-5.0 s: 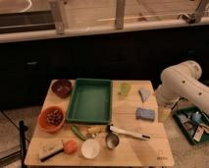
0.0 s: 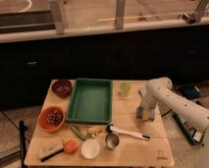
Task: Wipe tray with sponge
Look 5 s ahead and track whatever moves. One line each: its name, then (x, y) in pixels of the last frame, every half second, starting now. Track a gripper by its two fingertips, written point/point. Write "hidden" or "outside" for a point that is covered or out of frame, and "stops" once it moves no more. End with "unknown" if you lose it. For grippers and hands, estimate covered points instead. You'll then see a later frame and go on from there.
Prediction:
blue rectangular sponge: (145, 114) (142, 112) (139, 111) (135, 109) (132, 107) (129, 106) (125, 104) (122, 102) (118, 100) (115, 99) (112, 97)
robot's right gripper: (144, 121)/(140, 109) (143, 112)/(142, 109) (136, 109)/(135, 107) (129, 107)/(128, 105) (120, 104)/(119, 102) (115, 102)/(114, 100) (111, 100)/(110, 98) (109, 100)/(107, 98) (109, 102)/(104, 96) (108, 100)/(105, 97) (108, 101)/(104, 96)

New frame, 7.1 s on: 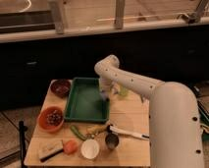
blue rectangular sponge: (109, 94) (108, 93) (105, 91) (102, 92) (99, 95) (96, 98) (94, 101) (94, 102) stops
robot's right gripper: (108, 100)/(104, 96) (104, 97)/(102, 96) (103, 94)/(101, 92) (98, 94)/(96, 92) (94, 98)/(92, 97) (93, 103)/(90, 101) (92, 104)/(89, 103) (89, 105)/(87, 104) stops

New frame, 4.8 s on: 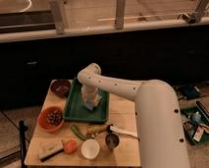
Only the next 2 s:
robot's right gripper: (90, 106)/(87, 105) (90, 106)/(87, 105) (90, 107)/(86, 105) (85, 108)/(84, 108) (89, 109)/(88, 109)

